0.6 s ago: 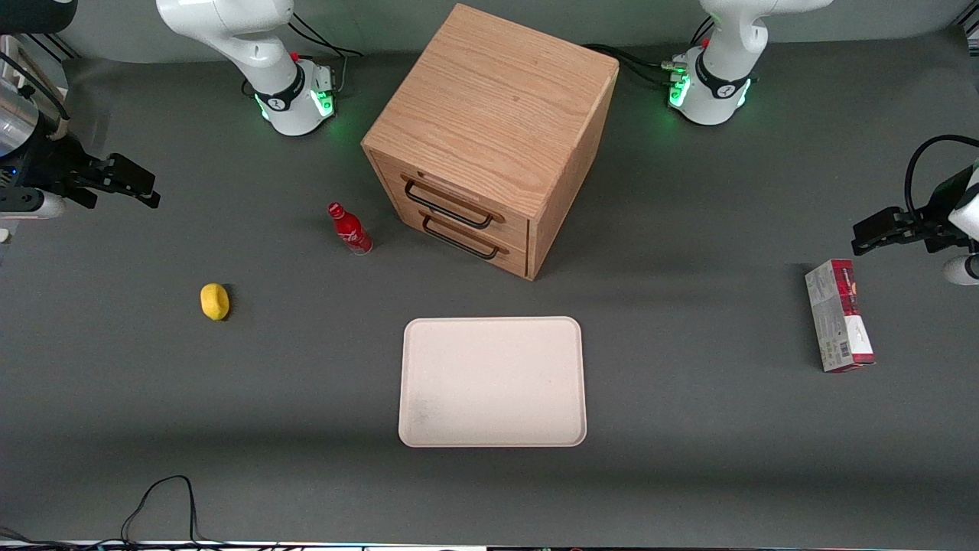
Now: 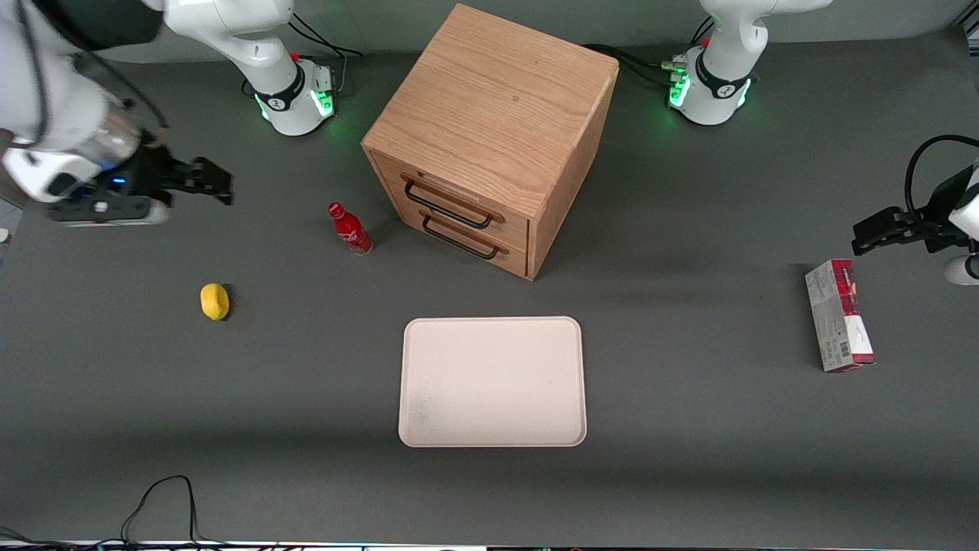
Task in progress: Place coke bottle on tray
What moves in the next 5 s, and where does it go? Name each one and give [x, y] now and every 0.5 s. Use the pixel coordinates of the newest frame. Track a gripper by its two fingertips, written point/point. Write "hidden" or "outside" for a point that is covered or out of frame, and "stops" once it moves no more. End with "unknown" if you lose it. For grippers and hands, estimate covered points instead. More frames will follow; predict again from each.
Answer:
red coke bottle: [350, 228] [350, 228] [350, 228] [350, 228] [350, 233] [334, 244] [302, 256] [319, 297] [370, 358] [406, 396] [415, 408]
left gripper: [231, 201]/[228, 185] [303, 206]/[279, 198] [360, 211]/[321, 208] [351, 212]/[327, 209] [344, 216]/[331, 213] [324, 226]/[312, 222] [285, 241]/[277, 233] [301, 284]/[295, 275] [356, 348]/[351, 339] [399, 386]/[387, 382] [416, 396]/[394, 398]

